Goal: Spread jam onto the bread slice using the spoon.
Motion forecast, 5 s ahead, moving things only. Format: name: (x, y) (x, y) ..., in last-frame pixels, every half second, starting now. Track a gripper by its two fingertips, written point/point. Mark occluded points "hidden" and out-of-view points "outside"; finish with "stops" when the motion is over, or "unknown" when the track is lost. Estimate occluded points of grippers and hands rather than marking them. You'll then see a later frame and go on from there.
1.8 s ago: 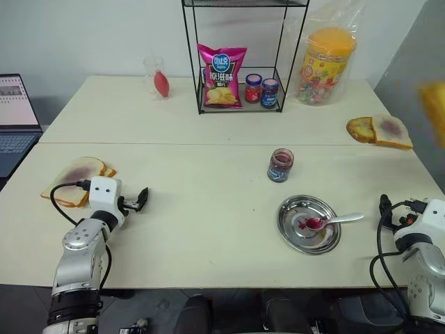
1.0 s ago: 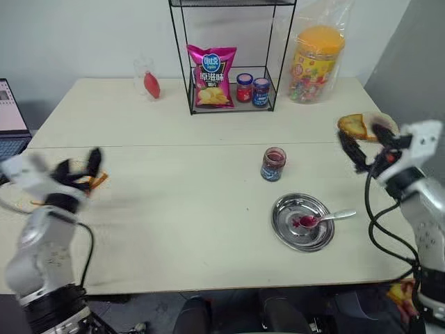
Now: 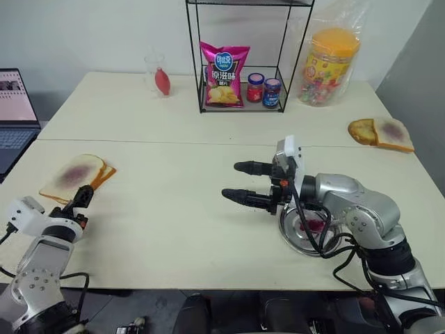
white bread slice: (73, 178) (71, 179) (70, 179) (68, 178) (67, 178) (68, 177) (69, 177) (67, 178) (67, 177) (68, 175) (65, 173)
left gripper: (89, 186)/(82, 203) (78, 188)/(73, 203) (65, 194)/(62, 207) (93, 162)/(87, 187) (103, 154)/(96, 180) (82, 177)/(77, 195) (70, 187)/(66, 204) (64, 181)/(60, 198) (60, 176)/(57, 194) (62, 175)/(59, 191) (59, 182)/(58, 189)
right gripper: (234, 166)/(222, 192) (239, 160)/(225, 185) (241, 158)/(227, 181) (249, 158)/(234, 181) (253, 161)/(240, 185) (251, 165)/(239, 190) (248, 165)/(236, 192) (249, 164)/(238, 190) (249, 164)/(237, 189) stops

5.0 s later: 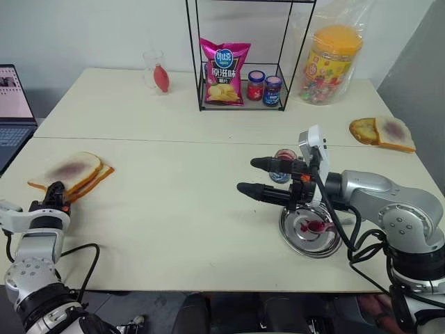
white bread slice: (65, 173) (58, 165) (117, 177) (176, 188) (214, 196) (218, 195) (222, 194) (220, 194) (216, 195) stops
left gripper: (59, 182)/(58, 189) (48, 168)/(47, 173) (106, 174)/(104, 176) (165, 181)/(161, 179) (203, 184)/(199, 177) (206, 183)/(202, 169) (219, 182)/(218, 156) (260, 204)/(261, 169) (277, 217)/(275, 181) (277, 219)/(273, 184) (279, 221)/(275, 186)
right gripper: (250, 161)/(236, 186) (249, 159)/(234, 182) (256, 163)/(240, 187) (263, 168)/(246, 191) (268, 171)/(250, 193) (271, 173)/(254, 194) (305, 185)/(301, 204) (351, 210)/(359, 228) (354, 210)/(360, 230) (347, 202)/(350, 220) (345, 202)/(346, 214)

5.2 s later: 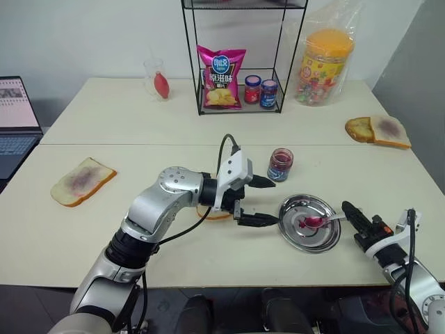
metal spoon: (330, 218) (324, 173) (310, 146) (302, 145) (293, 151) (289, 154) (291, 152) (295, 147) (297, 147) (302, 149) (275, 148)
left gripper: (280, 221)/(276, 185) (255, 193)/(243, 164) (246, 178)/(229, 153) (249, 179)/(232, 154) (252, 181)/(234, 156) (253, 181)/(235, 156) (254, 180)/(236, 155) (255, 179)/(238, 153) (256, 177)/(238, 151) (252, 177)/(238, 150) (233, 185)/(218, 157)
right gripper: (343, 202)/(346, 212) (339, 151)/(341, 161) (322, 121)/(325, 130) (307, 123)/(311, 131) (290, 132)/(295, 139) (284, 139)/(288, 145) (288, 136)/(292, 143) (299, 128)/(302, 136) (306, 127)/(308, 135) (314, 129)/(316, 137) (286, 125)/(288, 134)

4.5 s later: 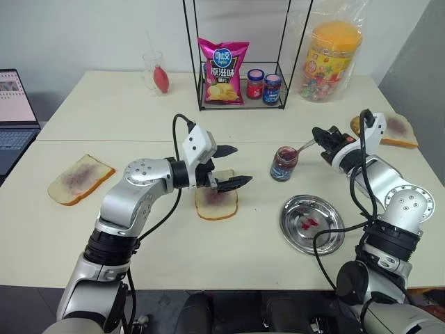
metal spoon: (302, 149) (275, 148) (248, 148) (219, 161) (211, 180) (211, 180) (216, 174) (212, 188) (226, 170) (211, 183) (216, 169)
left gripper: (252, 177)/(238, 150) (233, 185)/(218, 157) (213, 193)/(198, 165) (195, 209)/(178, 182) (186, 239)/(166, 214) (188, 234)/(168, 209) (186, 229)/(167, 204) (187, 230)/(168, 204) (188, 228)/(169, 202) (187, 229)/(168, 203) (184, 229)/(167, 202)
right gripper: (314, 129)/(316, 137) (286, 125)/(288, 134) (257, 122)/(260, 130) (224, 135)/(227, 142) (206, 157)/(211, 164) (202, 161)/(207, 166) (211, 153)/(216, 159) (213, 166)/(217, 172) (227, 148)/(231, 154) (209, 160)/(213, 166) (216, 146)/(220, 153)

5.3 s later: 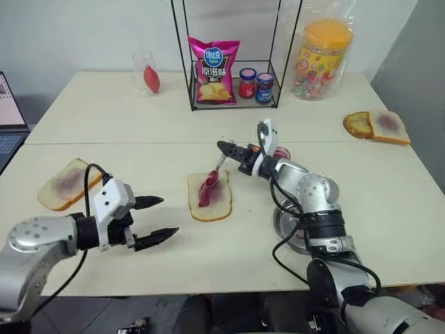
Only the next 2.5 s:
metal spoon: (218, 166) (274, 179) (322, 199) (334, 211) (330, 213) (326, 215)
left gripper: (179, 228)/(164, 200) (211, 205)/(209, 171) (237, 211)/(244, 176) (245, 222)/(253, 187) (242, 221)/(250, 187) (240, 217)/(245, 184)
right gripper: (218, 143)/(222, 150) (279, 154)/(282, 163) (333, 177)/(336, 187) (345, 188)/(348, 200) (341, 188)/(344, 201) (342, 187)/(348, 203)

